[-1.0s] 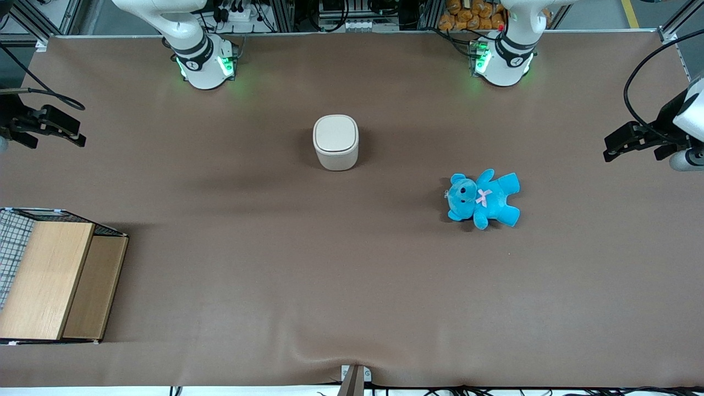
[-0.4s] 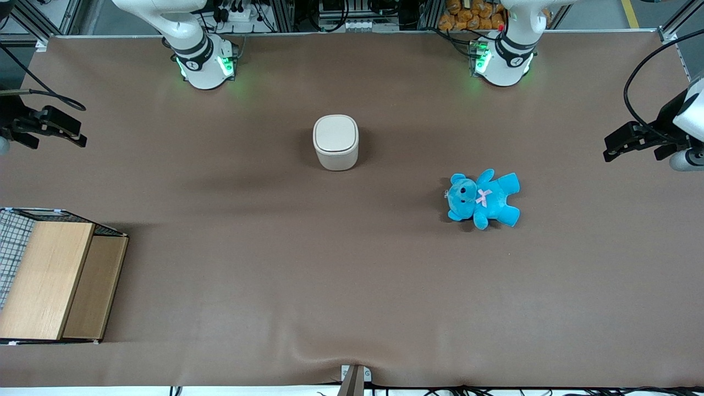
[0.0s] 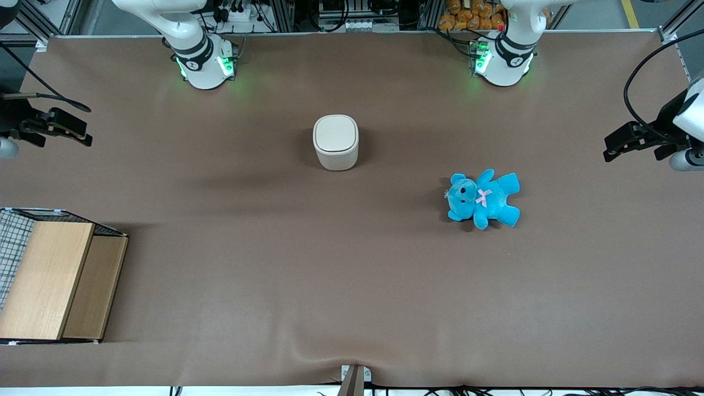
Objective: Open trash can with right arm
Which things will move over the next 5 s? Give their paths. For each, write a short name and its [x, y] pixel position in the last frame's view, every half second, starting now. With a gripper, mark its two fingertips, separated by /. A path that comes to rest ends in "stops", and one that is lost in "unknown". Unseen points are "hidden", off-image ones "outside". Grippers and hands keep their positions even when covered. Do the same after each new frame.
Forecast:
gripper: [45, 143]/[89, 143] [78, 138]/[120, 137] [145, 134]/[186, 132] [225, 125]/[241, 124] [272, 130]/[273, 130] [311, 132]/[311, 132] [318, 134]/[318, 134] [323, 132]/[323, 132] [322, 137]/[323, 137] [323, 138]/[324, 138] [321, 121]/[321, 121]

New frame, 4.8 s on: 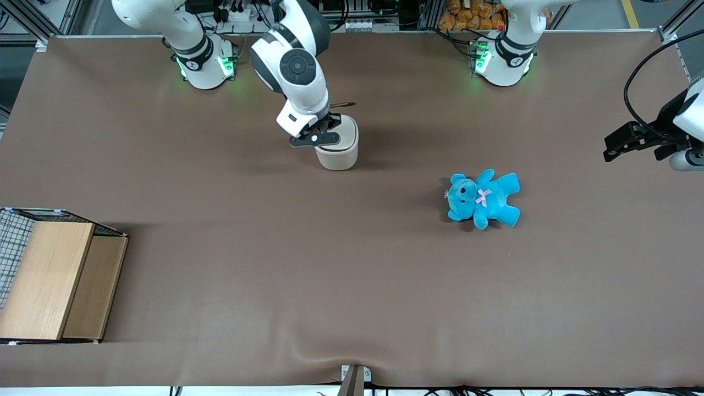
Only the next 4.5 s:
gripper: [322, 133]/[322, 133] [323, 113]/[326, 113] [278, 124]/[307, 127] [209, 142]/[247, 148] [142, 156]/[183, 156] [80, 135]/[127, 133] [54, 101]/[103, 100] [48, 111]/[96, 111] [34, 112]/[82, 113] [38, 116]/[85, 116]

